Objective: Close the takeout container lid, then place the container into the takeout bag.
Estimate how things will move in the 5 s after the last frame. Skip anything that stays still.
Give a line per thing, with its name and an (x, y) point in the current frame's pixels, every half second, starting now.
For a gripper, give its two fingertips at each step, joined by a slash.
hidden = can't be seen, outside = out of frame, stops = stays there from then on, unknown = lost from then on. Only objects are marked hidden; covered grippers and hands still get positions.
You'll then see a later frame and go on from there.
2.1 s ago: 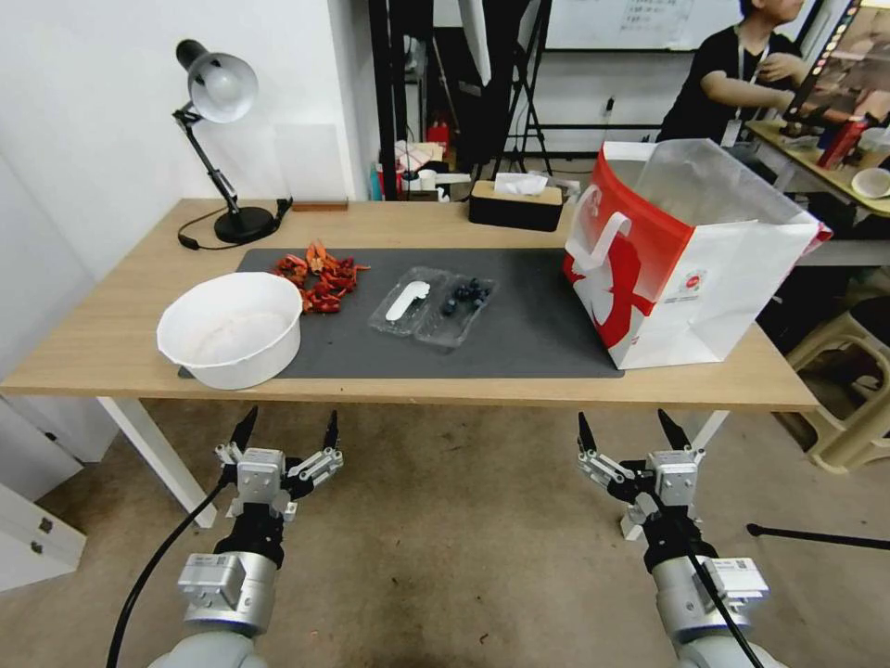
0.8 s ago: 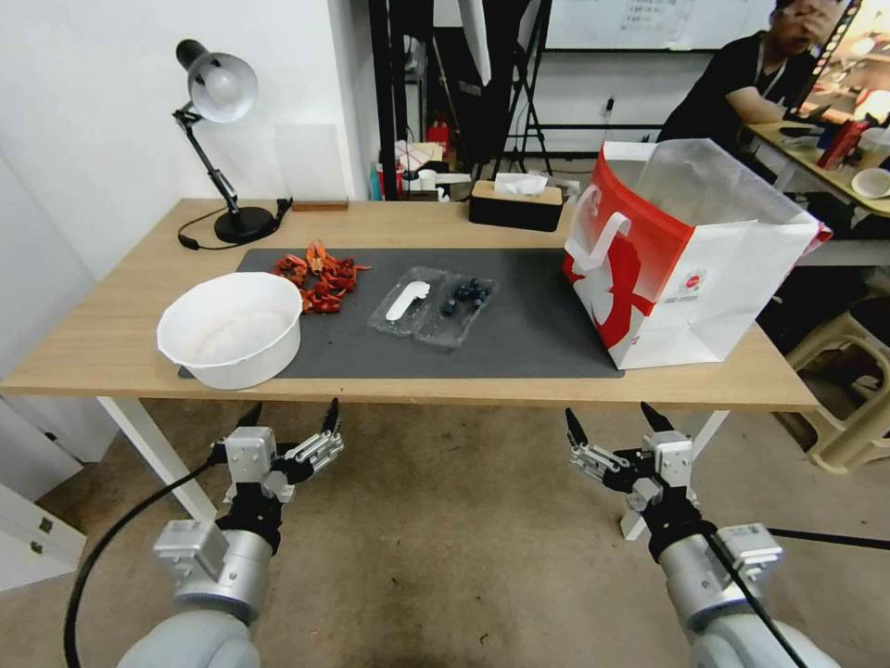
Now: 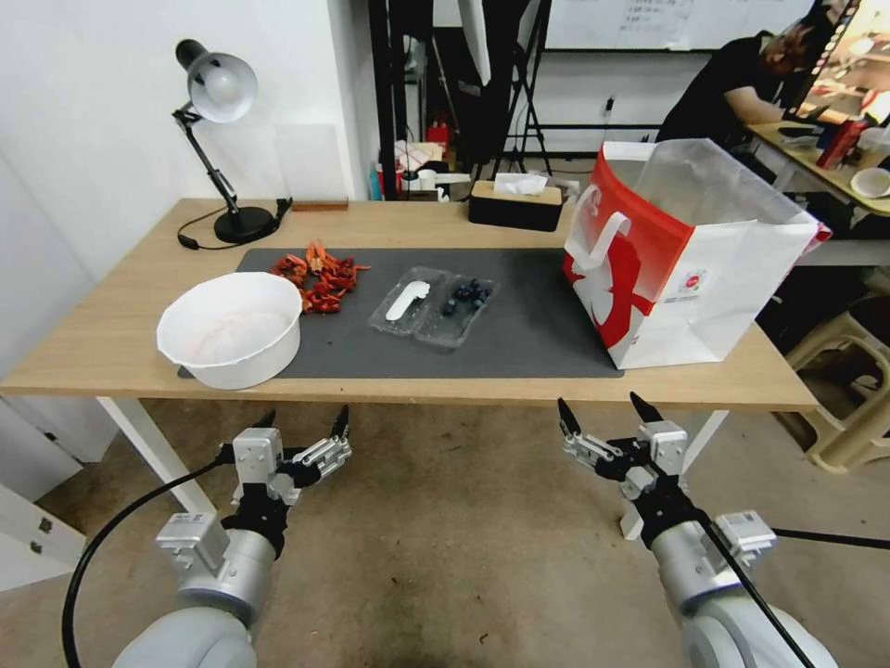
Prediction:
clear plastic blueberry container: (432, 306) (432, 306) (432, 306) (432, 306) (432, 306) (432, 307) (432, 309) (432, 311) (438, 314) (446, 317) (446, 317)
robot's left gripper: (277, 414)/(347, 409) (271, 422)/(340, 415) (263, 430)/(332, 421) (260, 436)/(327, 425) stops
robot's right gripper: (628, 393)/(560, 399) (562, 352)/(505, 355) (520, 319)/(462, 319) (504, 307)/(448, 307) (497, 320)/(443, 320) (495, 329)/(442, 328) (504, 335)/(451, 334) (517, 333)/(463, 331) (539, 331)/(484, 329) (554, 328)/(499, 325) (563, 305)/(504, 307)

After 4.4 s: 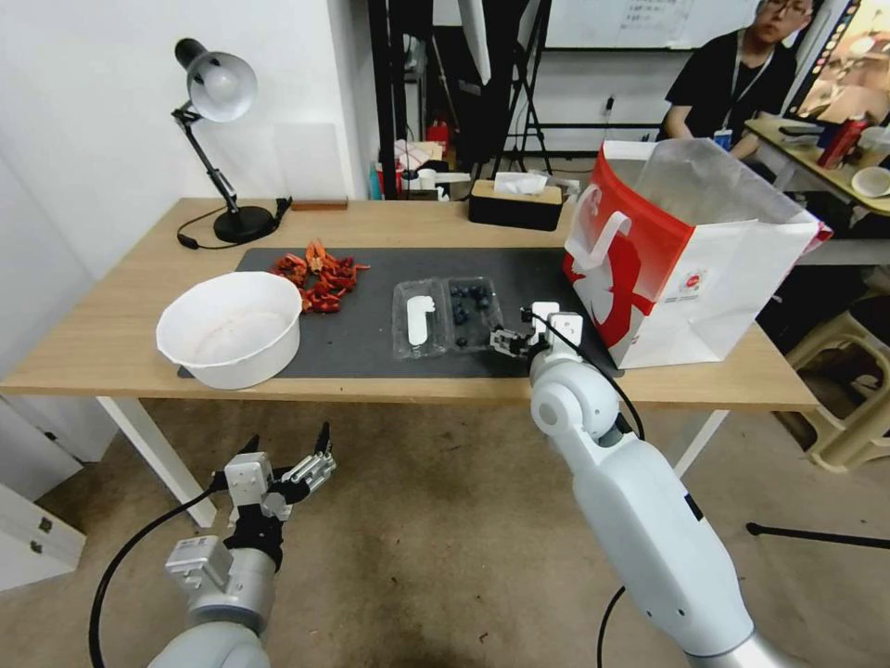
robot's left gripper: (261, 438)/(327, 425) (258, 436)/(325, 423) (271, 437)/(336, 425) (277, 436)/(341, 425) (337, 411)/(383, 380) (420, 377)/(444, 335) (453, 360)/(481, 319) (448, 361)/(477, 321) (438, 362)/(467, 322) (427, 360)/(453, 319) (430, 339)/(451, 297)
robot's right gripper: (554, 328)/(499, 326) (557, 304)/(499, 304) (610, 366)/(547, 373) (608, 425)/(544, 430) (590, 420)/(527, 430) (595, 432)/(531, 442) (601, 438)/(535, 447) (603, 436)/(538, 445) (602, 437)/(537, 446) stops

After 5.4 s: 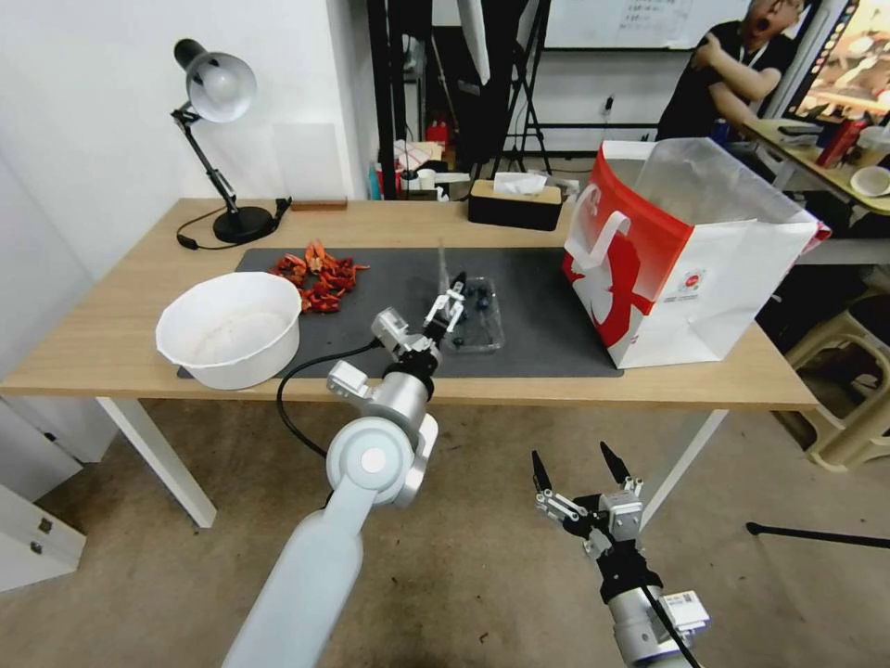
robot's left gripper: (445, 315)/(468, 276) (488, 314)/(516, 275) (500, 314)/(518, 288) (497, 319)/(500, 316) (494, 320)/(494, 320) (491, 321)/(491, 321) (487, 322)/(487, 321) (484, 323)/(484, 322) (482, 322)/(482, 322) (480, 322)/(480, 322) (403, 319)/(407, 316)
robot's right gripper: (600, 444)/(535, 454) (600, 448)/(534, 457) (596, 447)/(531, 457) (604, 360)/(559, 356) (569, 306)/(548, 274) (544, 308)/(515, 275) (516, 310)/(481, 283) (506, 318)/(470, 291) (493, 321)/(467, 299) (487, 316)/(481, 311) (487, 313)/(487, 313)

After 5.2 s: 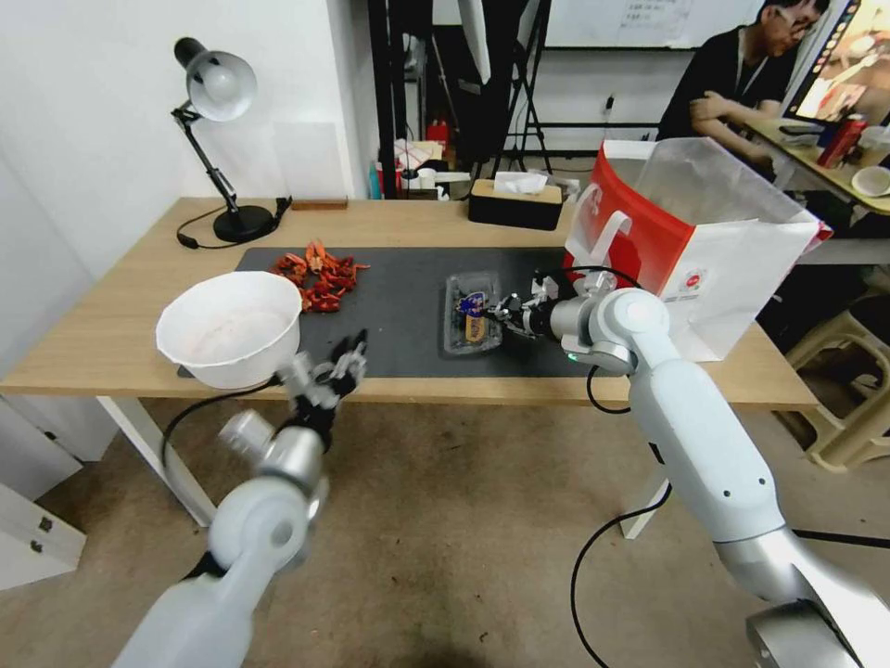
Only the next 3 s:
clear plastic blueberry container: (473, 313) (490, 311) (508, 249) (540, 160) hidden hidden hidden
robot's left gripper: (358, 338)/(370, 332) (293, 386)/(343, 389) (282, 417)/(340, 417) (282, 426)/(340, 424) stops
robot's right gripper: (485, 313)/(485, 313) (504, 315)/(504, 315) (499, 277)/(499, 277) (650, 107)/(650, 107) (760, 125)/(760, 124) (743, 162)/(730, 149) (732, 173)/(687, 151)

